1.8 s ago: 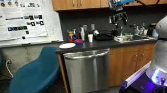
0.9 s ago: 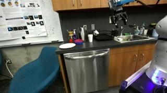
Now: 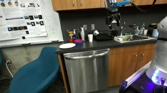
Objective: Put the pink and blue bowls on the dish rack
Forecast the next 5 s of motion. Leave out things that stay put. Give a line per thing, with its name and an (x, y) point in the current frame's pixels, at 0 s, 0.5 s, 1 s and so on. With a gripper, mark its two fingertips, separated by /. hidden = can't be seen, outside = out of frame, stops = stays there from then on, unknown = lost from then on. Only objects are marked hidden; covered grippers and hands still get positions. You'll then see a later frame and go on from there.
gripper: (118, 27)/(111, 29) (107, 30)/(100, 32) (95, 33)/(90, 34) (87, 33)/(83, 35) (81, 34)/(78, 36) (76, 29)/(73, 30) (78, 28)/(74, 30) (81, 33)/(77, 35) (80, 36)/(76, 38) (80, 37)/(77, 39) (81, 37)/(77, 39)

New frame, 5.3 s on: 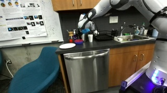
gripper: (81, 37)/(77, 39) (81, 37)/(77, 39) (80, 37)/(77, 39) (78, 41)/(74, 43) (78, 41)/(73, 43) (79, 40)/(75, 42) (79, 40)/(75, 42) (78, 38)/(74, 40) (79, 38)/(75, 40) (80, 39)/(76, 42) (80, 41)/(76, 43)

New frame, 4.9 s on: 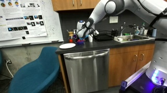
pink bowl: (80, 41) (81, 41) (81, 41) (82, 41) (82, 41) (81, 40) (81, 39) (80, 38) (79, 37) (80, 34) (82, 32)
blue bowl: (80, 42) (81, 42) (81, 42) (82, 42) (82, 42) (81, 41) (81, 41) (80, 39) (79, 38) (80, 35) (82, 33)
gripper: (81, 40)/(76, 43) (80, 42)/(77, 43) (79, 42)/(77, 43) (79, 42)/(78, 42) (79, 42)/(78, 42) (77, 40)/(77, 40) (77, 40)/(76, 40) (76, 39)/(76, 39) (76, 36)/(76, 37) (77, 35)/(76, 35) (79, 32)/(79, 32)

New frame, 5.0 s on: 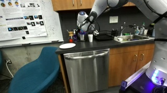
pink bowl: (82, 32) (85, 28) (88, 27) (93, 28) (96, 27) (99, 29) (100, 31) (100, 33) (101, 33) (102, 33) (100, 36)
blue bowl: (82, 33) (85, 29) (88, 28) (93, 28) (96, 28) (99, 30) (100, 32) (100, 34) (101, 34) (102, 34) (100, 37)
gripper: (79, 32)/(79, 32) (81, 28)/(81, 28) (85, 27)/(84, 27) (89, 27)/(88, 27) (92, 26)/(92, 26) (95, 28)/(95, 28) (96, 30)/(96, 30) (96, 32)/(96, 32) (97, 32)/(97, 32) (98, 32)/(98, 32) (99, 31)/(96, 31)

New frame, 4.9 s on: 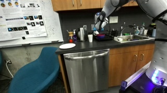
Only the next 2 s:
gripper: (99, 32)/(96, 31) (95, 29)/(90, 29) (90, 28)/(85, 28) (96, 24)/(91, 26) (98, 28)/(94, 31)

